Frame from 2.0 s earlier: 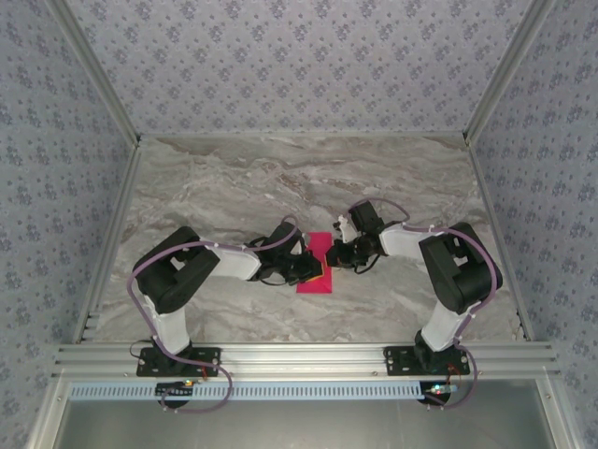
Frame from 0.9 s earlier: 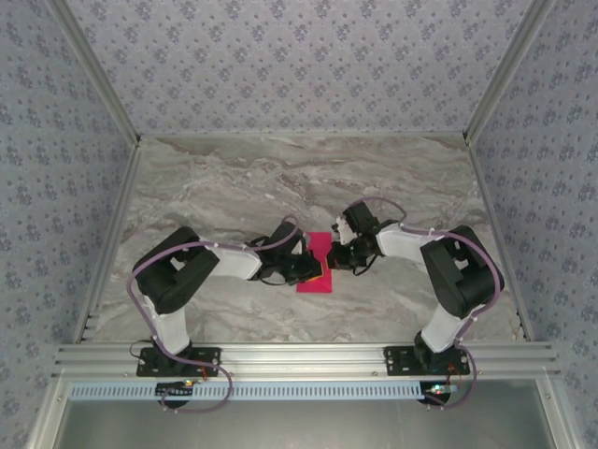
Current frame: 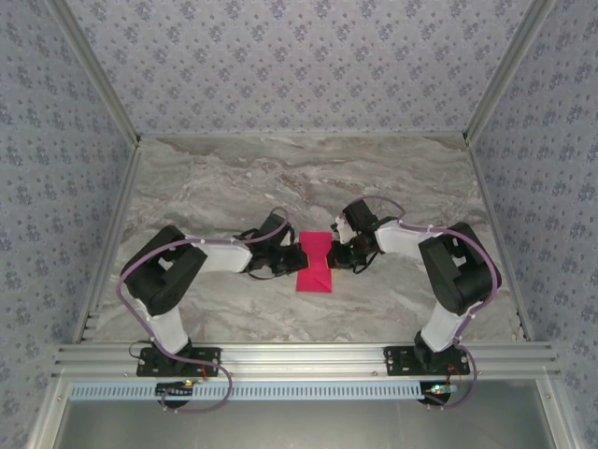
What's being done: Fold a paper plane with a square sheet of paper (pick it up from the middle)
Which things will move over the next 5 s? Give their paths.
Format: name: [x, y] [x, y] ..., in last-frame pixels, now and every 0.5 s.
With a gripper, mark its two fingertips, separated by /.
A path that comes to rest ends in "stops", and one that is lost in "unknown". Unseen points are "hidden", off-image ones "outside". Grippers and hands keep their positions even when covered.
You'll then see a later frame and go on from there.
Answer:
robot's left gripper: [305, 265]/[306, 265] [301, 259]/[302, 259] [313, 266]/[313, 266] [291, 259]/[291, 259] [307, 258]/[307, 258] stops
robot's right gripper: [329, 267]/[330, 267] [329, 266]/[330, 266] [329, 267]/[329, 267] [329, 266]/[329, 266] [329, 266]/[329, 266] [328, 265]/[329, 265] [323, 267]/[323, 267] [317, 279]/[317, 279] [321, 282]/[321, 282] [325, 287]/[325, 287] [326, 282]/[326, 282]

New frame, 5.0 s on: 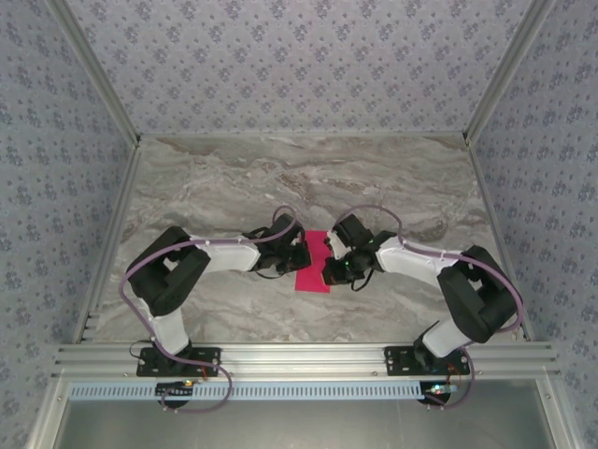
red paper sheet: [314, 261] [314, 260] [314, 260] [315, 261] [315, 261] [315, 261] [314, 260] [295, 250] [277, 239] stops
robot's left gripper: [307, 263]/[307, 263] [307, 263]/[307, 263] [307, 262]/[307, 262] [308, 262]/[308, 262] [309, 262]/[309, 262] [317, 263]/[317, 263] [314, 267]/[314, 267] [275, 245]/[280, 243] [260, 247]/[280, 239] [236, 256]/[261, 240] [238, 260]/[261, 243]
robot's right gripper: [326, 281]/[326, 281] [314, 272]/[314, 272] [316, 276]/[316, 276] [332, 291]/[332, 291] [326, 277]/[326, 277] [326, 282]/[326, 282] [326, 282]/[326, 282] [326, 281]/[326, 281] [326, 240]/[335, 242] [288, 234]/[298, 235] [283, 239]/[287, 240]

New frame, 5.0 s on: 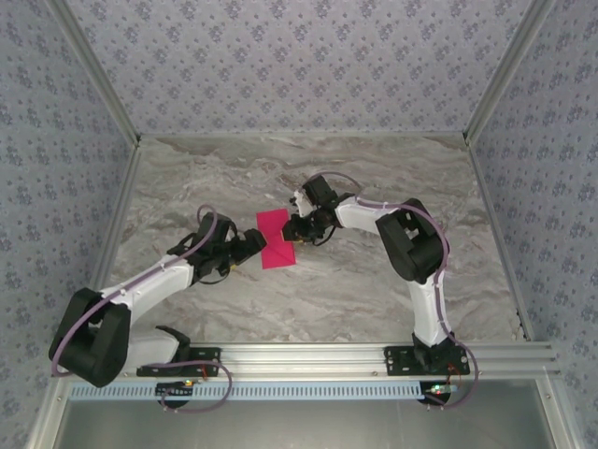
red paper sheet: [277, 239] [278, 237] [278, 236] [279, 236] [280, 236] [279, 217] [248, 190] [264, 214] [284, 228] [292, 235] [292, 235]
robot's left gripper: [238, 260]/[261, 243] [255, 258]/[273, 241] [277, 253]/[286, 241] [281, 243]/[288, 238] [284, 240]/[286, 239] [283, 229]/[283, 229] [251, 210]/[251, 211] [274, 237]/[274, 237] [293, 250]/[295, 251] [304, 244]/[322, 248] [249, 228]/[280, 219]
robot's right gripper: [283, 239]/[287, 240] [292, 234]/[292, 234] [294, 228]/[294, 228] [294, 230]/[294, 230] [295, 229]/[300, 235] [324, 216]/[344, 227] [349, 217]/[374, 229] [361, 223]/[387, 237] [365, 224]/[390, 239] [369, 227]/[393, 242] [335, 225]/[353, 231]

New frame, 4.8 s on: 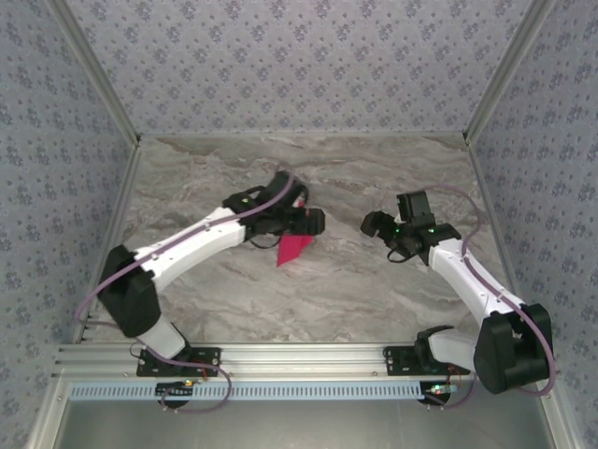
red paper sheet: [292, 235] [292, 235] [294, 238] [303, 247] stops
robot's left gripper: [290, 224]/[318, 224] [215, 245]/[243, 229] [204, 259]/[229, 239] [218, 258]/[241, 239] [270, 251]/[285, 243] [296, 246]/[306, 241] [296, 247]/[306, 242] [296, 251]/[305, 246] [295, 252]/[305, 247] [293, 247]/[303, 242] [294, 244]/[299, 242]
robot's right gripper: [365, 227]/[389, 241] [289, 224]/[297, 224] [278, 247]/[285, 247] [289, 263]/[297, 262] [320, 246]/[340, 251] [325, 263]/[341, 270] [320, 268]/[332, 273] [322, 274]/[329, 277] [325, 272]/[326, 273] [309, 266]/[310, 266] [304, 259]/[305, 259]

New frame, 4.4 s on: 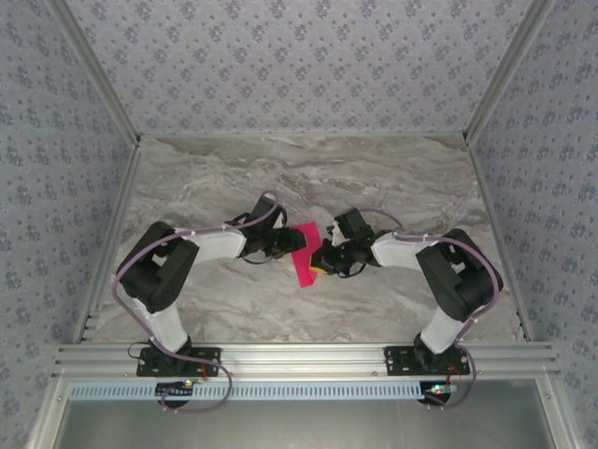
robot's right gripper: [310, 267]/[311, 267] [305, 259]/[306, 260] [302, 258]/[303, 259] [301, 260]/[302, 260] stops

